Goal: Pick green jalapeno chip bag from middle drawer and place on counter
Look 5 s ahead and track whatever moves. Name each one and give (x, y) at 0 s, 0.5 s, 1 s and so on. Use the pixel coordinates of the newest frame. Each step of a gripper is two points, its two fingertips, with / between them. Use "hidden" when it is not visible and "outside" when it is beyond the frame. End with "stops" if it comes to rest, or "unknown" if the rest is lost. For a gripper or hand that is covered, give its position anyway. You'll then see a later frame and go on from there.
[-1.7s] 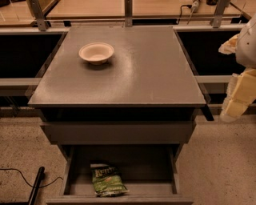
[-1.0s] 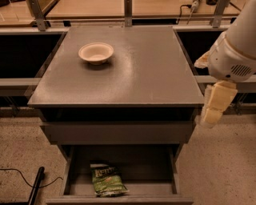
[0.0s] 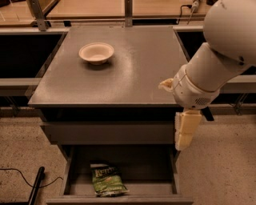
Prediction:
robot gripper: (159, 86)/(180, 149) (142, 92)/(177, 150) (136, 94)/(175, 148) (131, 99)/(173, 148) (121, 119)/(168, 160) (112, 134)/(165, 169) (107, 136)/(159, 166) (102, 134)/(153, 162) (101, 141)/(148, 167) (98, 154)/(141, 175) (91, 166)/(132, 181)

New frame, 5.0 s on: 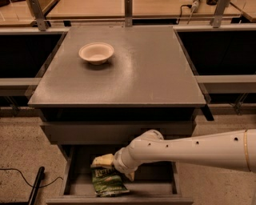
green jalapeno chip bag: (107, 180) (107, 180) (107, 180) (107, 180) (105, 178) (103, 177) stops
robot gripper: (91, 166)/(132, 181) (93, 168)/(133, 184) (95, 171)/(133, 187) (96, 174)/(132, 189) (103, 177)/(123, 187) (109, 179)/(116, 183) (112, 177)/(114, 179) (115, 174)/(118, 177) (112, 172)/(122, 179) (105, 166)/(132, 183) (99, 164)/(137, 185)

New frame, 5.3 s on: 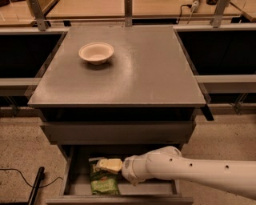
robot gripper: (97, 165)/(135, 185) (95, 167)/(133, 184) (93, 168)/(132, 184) (95, 169)/(131, 184) (99, 171)/(131, 184) (102, 173)/(129, 185) (102, 173)/(128, 184) (104, 177)/(123, 184) (106, 178)/(120, 185) (106, 179)/(120, 185) (107, 180)/(119, 186)

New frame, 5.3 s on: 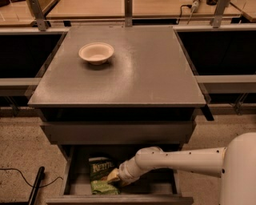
green jalapeno chip bag: (103, 177) (104, 177) (104, 177) (109, 175) (113, 172) (129, 171) (134, 175) (135, 165) (136, 142) (138, 109) (142, 70)
robot gripper: (107, 181)/(119, 187) (109, 181)/(116, 185) (110, 182)/(113, 184) (113, 179)/(115, 181) (119, 176)/(121, 179) (139, 174)/(141, 178) (145, 177)/(147, 181) (148, 167)/(149, 171) (150, 141)/(152, 146) (151, 106)/(154, 110) (154, 64)/(156, 69)

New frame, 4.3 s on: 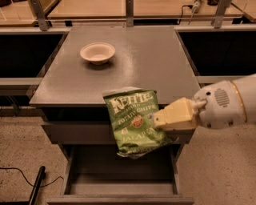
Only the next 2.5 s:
green jalapeno chip bag: (136, 122) (140, 83) (144, 63) (152, 60) (154, 66) (152, 67)
robot gripper: (150, 119)/(153, 124) (153, 78)/(155, 83) (156, 57)/(158, 62) (162, 55)/(163, 60) (164, 61)/(165, 65) (162, 61)/(163, 65)

